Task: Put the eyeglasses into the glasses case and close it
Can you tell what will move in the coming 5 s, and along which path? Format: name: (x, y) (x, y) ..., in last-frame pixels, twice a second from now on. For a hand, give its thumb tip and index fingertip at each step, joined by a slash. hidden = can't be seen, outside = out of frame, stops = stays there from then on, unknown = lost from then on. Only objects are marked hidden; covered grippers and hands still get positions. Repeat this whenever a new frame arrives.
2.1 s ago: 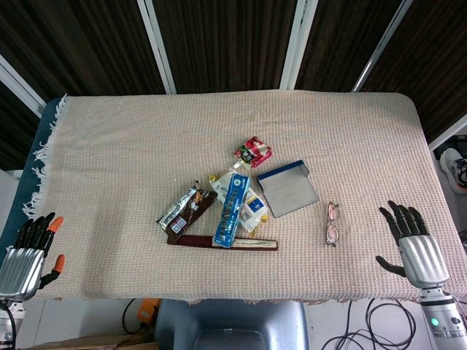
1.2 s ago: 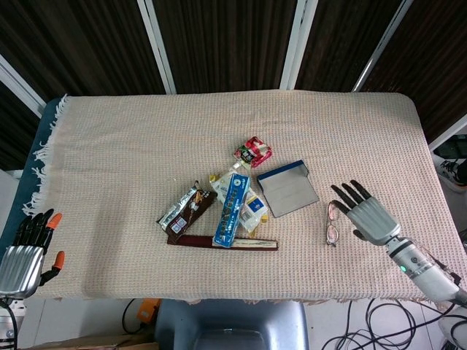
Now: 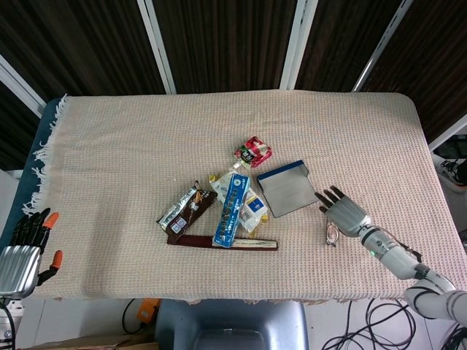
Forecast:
thin-framed eyeglasses: (333, 225) (340, 229) (341, 230) (341, 230) (340, 230) (339, 230) (328, 212) (308, 191) (292, 182) (283, 181) (279, 182)
left robot hand: (59, 252)/(58, 214) (59, 253)/(56, 215) (56, 254)/(54, 215) (55, 254)/(52, 216) stops
right robot hand: (332, 220)/(320, 208) (348, 225)/(340, 214) (346, 226)/(338, 215) (338, 227)/(330, 216) (336, 227)/(329, 218) (335, 226)/(329, 219) (327, 209)/(321, 202) (308, 189)/(302, 180) (292, 179)/(287, 171) (283, 178)/(278, 170) (279, 178)/(271, 166)

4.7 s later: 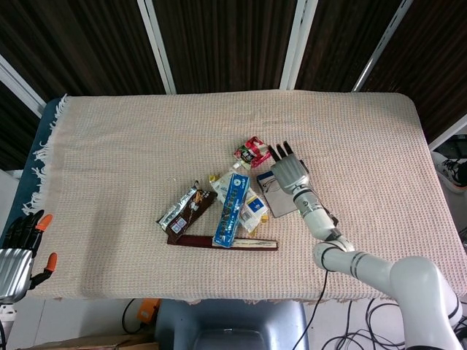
thin-framed eyeglasses: (279, 182) (280, 182) (280, 182) (281, 182) (281, 182) (280, 180) (277, 177) (273, 175) (271, 174) (272, 175) (277, 182)
blue glasses case with grey lining: (287, 189) (287, 189) (287, 189) (287, 189) (287, 189) (286, 187) (280, 181) (275, 177) (274, 175) (274, 175) (279, 182)
right robot hand: (279, 178)/(274, 170) (283, 182)/(273, 168) (302, 201)/(289, 182) (310, 213)/(295, 192) (303, 212)/(289, 192) (299, 209)/(287, 191) (294, 198)/(284, 184) (290, 191)/(279, 179) (287, 189)/(277, 176) (286, 188)/(277, 174) (292, 195)/(283, 181)

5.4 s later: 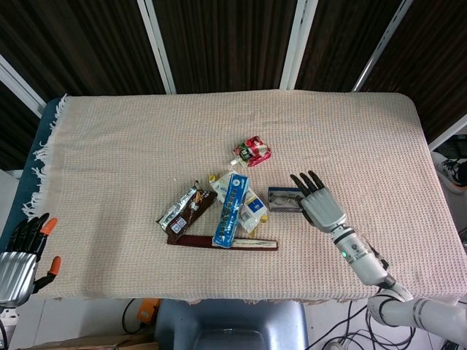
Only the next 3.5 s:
blue glasses case with grey lining: (293, 200) (292, 205) (287, 200) (287, 197) stops
right robot hand: (303, 210)/(297, 198) (301, 207)/(298, 192) (298, 198)/(294, 182) (294, 190)/(291, 176) (289, 184)/(284, 169) (286, 181)/(278, 159) (321, 212)/(317, 172) (371, 249)/(377, 203)

